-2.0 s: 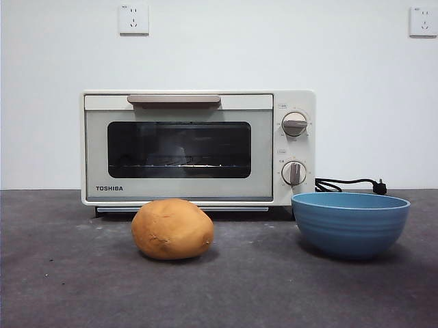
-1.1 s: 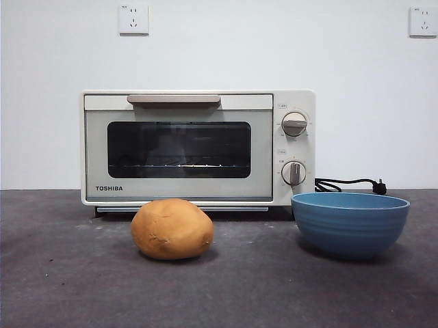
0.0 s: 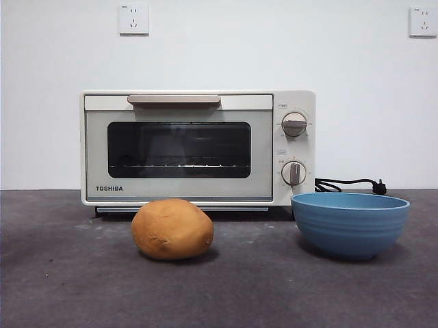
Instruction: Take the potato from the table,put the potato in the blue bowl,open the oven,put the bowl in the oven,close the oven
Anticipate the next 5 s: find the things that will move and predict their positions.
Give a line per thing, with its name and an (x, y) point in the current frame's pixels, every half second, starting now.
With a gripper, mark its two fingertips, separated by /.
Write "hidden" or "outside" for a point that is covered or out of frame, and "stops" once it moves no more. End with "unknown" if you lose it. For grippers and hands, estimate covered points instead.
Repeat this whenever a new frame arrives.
orange-brown potato: (172, 229) (172, 229) (172, 229) (172, 229) (172, 229) (172, 229) (167, 227) (217, 121) (315, 169) (343, 219) (342, 221)
right gripper: outside outside outside (250, 0)/(307, 49) (185, 73)/(250, 108) (123, 190)/(194, 196) (133, 232)/(190, 222) (188, 121)/(243, 122) (285, 171)/(341, 164) (317, 221)/(369, 213) (305, 180)/(364, 185)

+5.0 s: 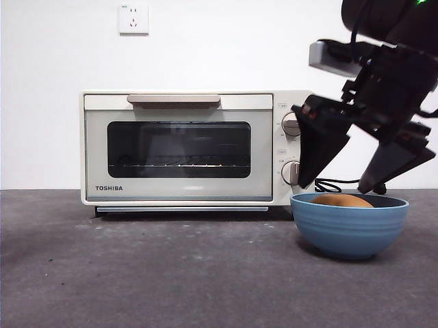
orange-brown potato: (342, 221) (342, 221) (342, 221) (342, 221) (342, 221) (342, 221) (342, 221) (342, 221) (343, 221) (322, 151) (223, 115)
blue bowl: (350, 225) (350, 225) (350, 225) (350, 225) (350, 225) (350, 225) (350, 225) (350, 225) (353, 225) (330, 157) (229, 122)
oven door with glass window: (179, 147) (179, 147) (179, 147) (178, 147) (173, 159) (161, 207) (159, 214) stops
left gripper: outside (81, 3)/(83, 2) (133, 63)/(135, 61) (163, 97)/(165, 95) (162, 90)/(165, 87) (133, 54)/(136, 51) outside outside outside outside outside
right gripper: (302, 187)/(361, 191) (355, 33)/(416, 59) outside outside outside (391, 3)/(437, 14) (379, 103)/(437, 115) (373, 190)/(433, 202) (391, 218)/(406, 217) (372, 149)/(383, 149) (267, 119)/(274, 121)

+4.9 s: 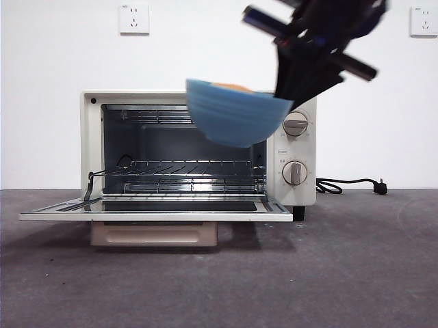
orange-brown potato: (231, 107) (203, 135) (207, 137) (215, 143) stops
blue bowl: (238, 113) (207, 142) (212, 142) (220, 149) stops
left gripper: outside outside outside outside outside outside outside (51, 70)/(53, 67) (34, 149)/(36, 146) (33, 207)/(36, 203) (39, 234)/(42, 230)
right gripper: (277, 111)/(285, 113) (242, 139)/(248, 140) (245, 141)/(251, 141) (252, 141)/(260, 144) (247, 137)/(264, 144) (254, 113)/(275, 120) (281, 37)/(304, 46) outside outside outside outside

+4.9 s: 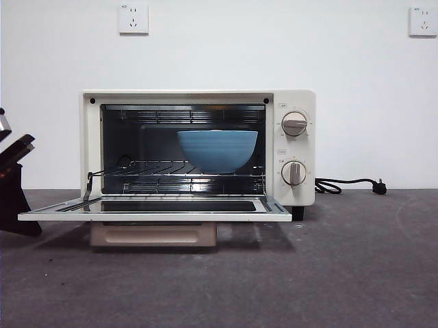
oven door with glass window: (159, 214) (159, 212) (159, 197) (169, 161) (176, 150) (179, 147) stops
left gripper: (38, 235)/(41, 231) (47, 228)/(50, 223) (57, 211)/(60, 207) (77, 173)/(79, 169) (82, 145)/(84, 141) (74, 104)/(76, 100) (34, 40)/(36, 36) (1, 5)/(2, 2) outside outside outside

